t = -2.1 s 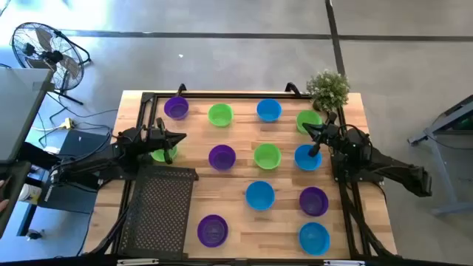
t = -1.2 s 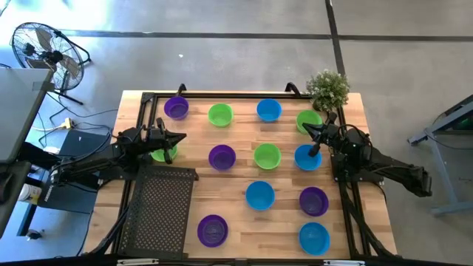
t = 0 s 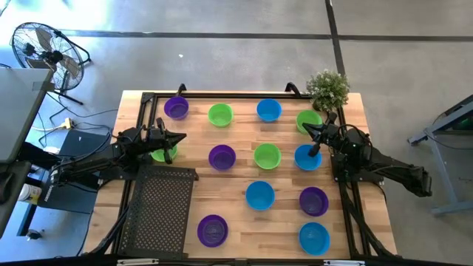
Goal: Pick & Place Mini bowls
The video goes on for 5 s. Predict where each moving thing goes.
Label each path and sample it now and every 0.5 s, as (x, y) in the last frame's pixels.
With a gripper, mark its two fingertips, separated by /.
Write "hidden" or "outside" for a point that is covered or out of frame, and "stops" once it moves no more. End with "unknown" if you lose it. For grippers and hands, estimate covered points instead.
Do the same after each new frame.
robot's left gripper: (187, 136)/(187, 136) (187, 136)/(187, 136) (187, 136)/(187, 136) (188, 142)/(188, 142) (185, 149)/(185, 149) (191, 139)/(191, 139) (186, 127)/(186, 127) (185, 117)/(186, 119) (183, 115)/(186, 121) stops

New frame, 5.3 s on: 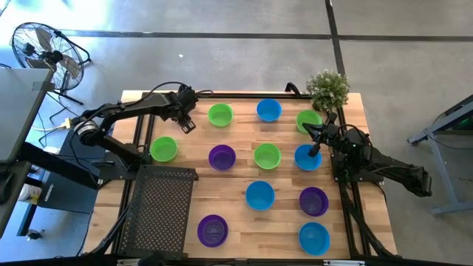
robot's left gripper: (181, 112)/(185, 117) (183, 112)/(186, 117) (183, 112)/(187, 117) (183, 114)/(186, 119) (186, 116)/(189, 121) (181, 118)/(183, 124) (178, 86)/(179, 87) (172, 87)/(175, 91) (173, 91)/(176, 94) (186, 94)/(187, 94) (203, 107)/(204, 107)

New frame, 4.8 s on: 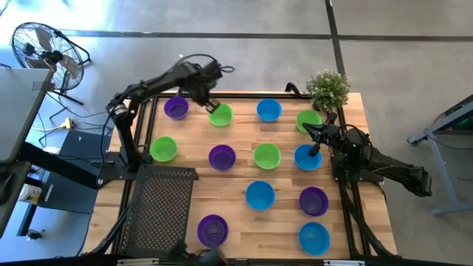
purple mini bowl: (176, 108) (176, 108) (176, 108) (176, 108) (176, 108) (176, 108) hidden hidden hidden (180, 118) (180, 119)
robot's left gripper: (204, 103)/(204, 103) (201, 110)/(206, 113) (195, 110)/(201, 113) (192, 114)/(194, 116) (190, 123)/(190, 123) (188, 115)/(188, 115) (178, 112)/(178, 112) (184, 118)/(184, 118) (193, 122)/(193, 122) (189, 120)/(194, 124) (186, 121)/(191, 124)

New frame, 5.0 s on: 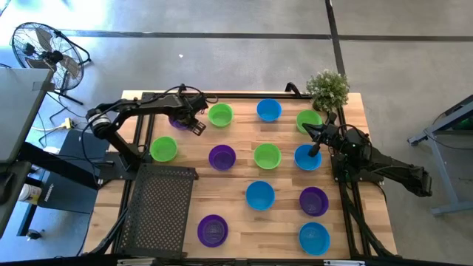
purple mini bowl: (180, 119) (179, 120) (175, 131) (172, 143) (163, 157) (149, 173) (144, 178) (143, 179) stops
robot's left gripper: (186, 121)/(191, 124) (189, 126)/(189, 126) (191, 120)/(191, 120) (179, 148)/(179, 148) (168, 179)/(168, 179) (152, 192)/(152, 192) (149, 193)/(149, 193) (147, 193)/(148, 198) (151, 194)/(151, 196) (179, 174)/(179, 175) (190, 135)/(190, 136)

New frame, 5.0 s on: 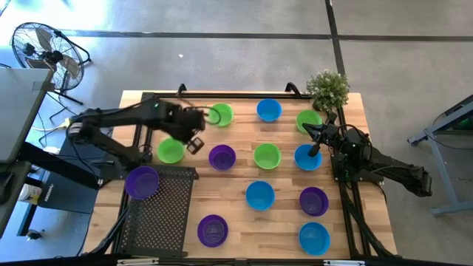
green mini bowl: (170, 151) (170, 151) (170, 151) (170, 151) (170, 151) (170, 151) (173, 146) (186, 134) (184, 163) (162, 197) (141, 224)
robot's left gripper: (190, 135)/(190, 136) (193, 131)/(198, 135) (185, 138)/(190, 141) (183, 143)/(189, 146) (180, 143)/(189, 148) (181, 151)/(187, 154) (184, 151)/(185, 152) (195, 140)/(195, 140) (188, 175)/(188, 175) (155, 226)/(155, 226) (142, 245)/(142, 245)

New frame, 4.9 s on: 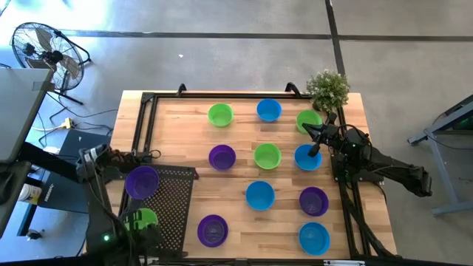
robot's left gripper: (142, 245)/(142, 245) (143, 246)/(143, 246) (141, 247)/(141, 247) (141, 247)/(141, 247) (137, 245)/(137, 245) (136, 242)/(138, 247) (136, 240)/(138, 249) (170, 223)/(170, 232) (230, 210)/(230, 210) (249, 200)/(249, 200) (229, 180)/(229, 180)

